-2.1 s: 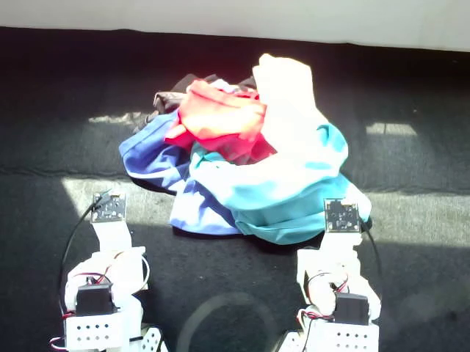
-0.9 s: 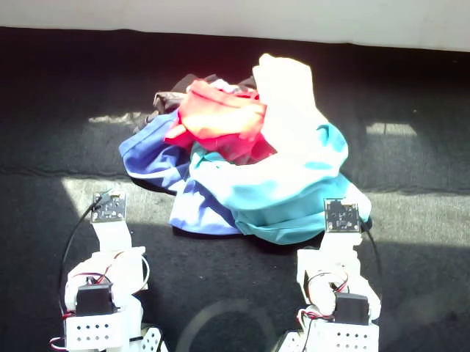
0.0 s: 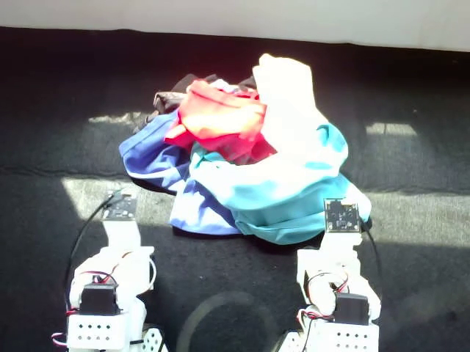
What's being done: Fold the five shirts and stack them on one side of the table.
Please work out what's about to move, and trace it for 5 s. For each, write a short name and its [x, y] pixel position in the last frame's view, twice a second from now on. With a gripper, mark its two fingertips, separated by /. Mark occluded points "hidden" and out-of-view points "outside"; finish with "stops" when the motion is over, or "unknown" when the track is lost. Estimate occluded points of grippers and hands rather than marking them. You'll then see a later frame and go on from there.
red shirt: [221, 123] [221, 123] [221, 123] [221, 123] [221, 124] [222, 126] [203, 126] [101, 132] [32, 170] [23, 180] [23, 180]
turquoise shirt: [273, 187] [273, 187] [273, 187] [273, 187] [273, 187] [273, 187] [260, 187] [175, 195] [100, 216] [94, 217] [93, 217]
white printed shirt: [289, 117] [289, 117] [289, 117] [289, 117] [289, 117] [288, 117] [283, 121] [264, 132] stops
left gripper: [129, 254]/[135, 254] [129, 204]/[149, 205] [126, 184]/[184, 188] [160, 149]/[217, 154] [175, 125]/[231, 128] [193, 130]/[239, 134] [174, 137]/[185, 138] [51, 135]/[60, 132] outside [0, 133]/[40, 111] [47, 177]/[90, 163]

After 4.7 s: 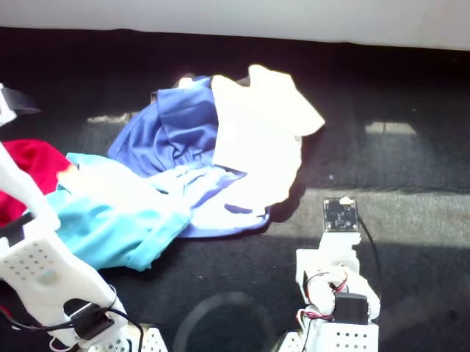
red shirt: [23, 180] [23, 180] [23, 180] [18, 164] [16, 154] stops
turquoise shirt: [94, 217] [92, 218] [86, 217] [39, 204] [9, 200] stops
blue shirt: [189, 160] [189, 160] [189, 160] [189, 160] [189, 160] [189, 160] [189, 160] [189, 160] [189, 160] [156, 175] [95, 216]
white printed shirt: [263, 135] [263, 135] [263, 135] [263, 135] [263, 135] [263, 135] [263, 135] [263, 135] [260, 136] [203, 138] [167, 139]
black shirt: [195, 109] [195, 109] [195, 109] [195, 109] [195, 109] [195, 109] [195, 109] [195, 109] [195, 109] [121, 115] hidden
left gripper: [0, 133]/[40, 111] [79, 207]/[124, 198] [109, 233]/[141, 230] outside outside outside [122, 92]/[178, 92] [156, 101]/[205, 104] [166, 115]/[176, 116] [75, 119]/[84, 117] outside
right gripper: [330, 255]/[324, 255] [329, 254]/[323, 254] [329, 249]/[323, 251] [329, 244]/[323, 246] [339, 226]/[333, 228] [348, 208]/[341, 209] [372, 185]/[365, 186] [389, 174]/[382, 174] [386, 180]/[379, 180] [386, 180]/[378, 180] [293, 154]/[285, 156]

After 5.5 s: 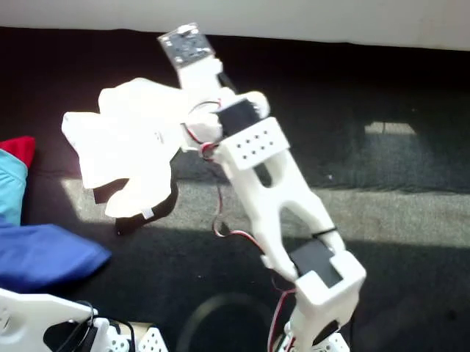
blue shirt: [33, 257] [24, 268] [15, 280] [8, 289] [9, 291] stops
white printed shirt: [131, 141] [131, 141] [131, 141] [131, 141] [131, 141] [131, 141] [131, 142] [129, 141] [118, 148] [102, 160] [121, 156]
left gripper: outside outside outside outside outside [101, 208]/[136, 205] [109, 213]/[140, 212] [104, 208]/[121, 206] [80, 214]/[89, 212] [51, 231]/[60, 229] [54, 219]/[63, 217]
right gripper: [201, 128]/[191, 132] [194, 127]/[184, 132] [188, 126]/[177, 132] [192, 122]/[179, 129] [236, 107]/[220, 114] [279, 93]/[261, 98] [301, 89]/[282, 91] [304, 87]/[286, 89] [257, 101]/[238, 105] [169, 137]/[151, 147] [180, 151]/[167, 161]

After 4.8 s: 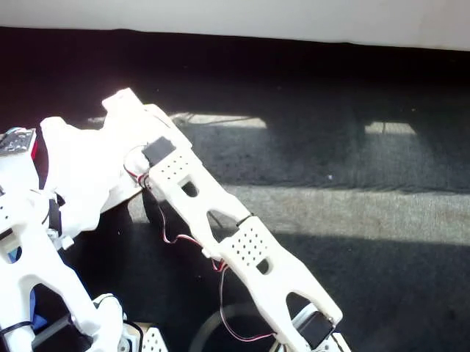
white printed shirt: [101, 161] [153, 149] [205, 137] [257, 125] [255, 171] [248, 185] [248, 187] [244, 187] [241, 187] stops
left gripper: [48, 234]/[57, 232] [63, 196]/[71, 194] [79, 157]/[86, 157] [94, 119]/[101, 120] [131, 179]/[138, 180] [133, 213]/[145, 213] [103, 218]/[139, 217] [81, 215]/[119, 208] [60, 213]/[99, 200] [77, 215]/[113, 211] [104, 213]/[130, 217]
right gripper: [145, 161]/[131, 172] [233, 136]/[221, 143] [321, 112]/[311, 114] [410, 87]/[402, 85] [390, 155]/[382, 152] [365, 224]/[357, 223] [363, 232]/[355, 231] [363, 232]/[355, 231] [363, 232]/[355, 231] [363, 232]/[355, 231] [364, 231]/[351, 230]

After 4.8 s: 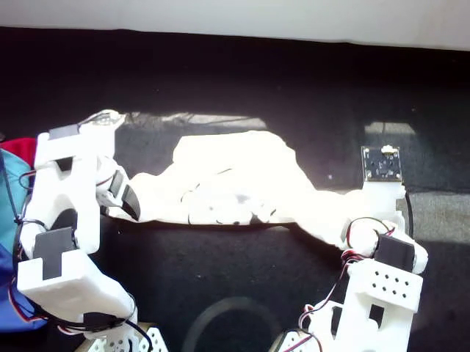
white printed shirt: [239, 187] [238, 190] [237, 192] [237, 194] [237, 194] [240, 190] [256, 172] [266, 172] [265, 188] [258, 200] [251, 212]
left gripper: [104, 214]/[138, 221] [105, 211]/[117, 212] [103, 212]/[111, 211] [103, 219]/[111, 217] [103, 220]/[111, 219] [98, 209]/[106, 208] [93, 180]/[114, 182] [134, 166]/[165, 171] [167, 170]/[199, 177] [143, 182]/[174, 188] [120, 194]/[149, 200]
right gripper: [363, 232]/[355, 231] [366, 229]/[343, 228] [305, 167]/[278, 172] [219, 143]/[197, 151] [201, 142]/[189, 148] [229, 125]/[221, 127] [290, 90]/[282, 91] [332, 95]/[324, 95] [344, 126]/[337, 125] [340, 150]/[333, 150] [336, 175]/[328, 175]

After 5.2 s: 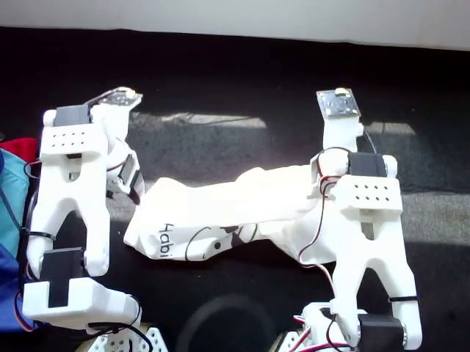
white printed shirt: [248, 216] [248, 216] [248, 216] [246, 205] [245, 186] [253, 147] [254, 128] [257, 133] [256, 147] [246, 174] [234, 202]
left gripper: [110, 199]/[139, 205] [130, 194]/[157, 197] [150, 189]/[175, 190] [152, 167]/[169, 167] [142, 139]/[152, 138] [102, 103]/[116, 103] [65, 77]/[82, 77] [38, 82]/[58, 81] [22, 94]/[44, 92] [35, 128]/[55, 125] [64, 177]/[78, 176]
right gripper: [334, 185]/[327, 185] [334, 185]/[326, 185] [333, 186]/[326, 186] [339, 159]/[332, 160] [353, 117]/[344, 118] [389, 44]/[377, 44] [418, 1]/[402, 0] [445, 16]/[426, 9] [461, 30]/[440, 22] [415, 76]/[396, 71] [334, 146]/[321, 145]

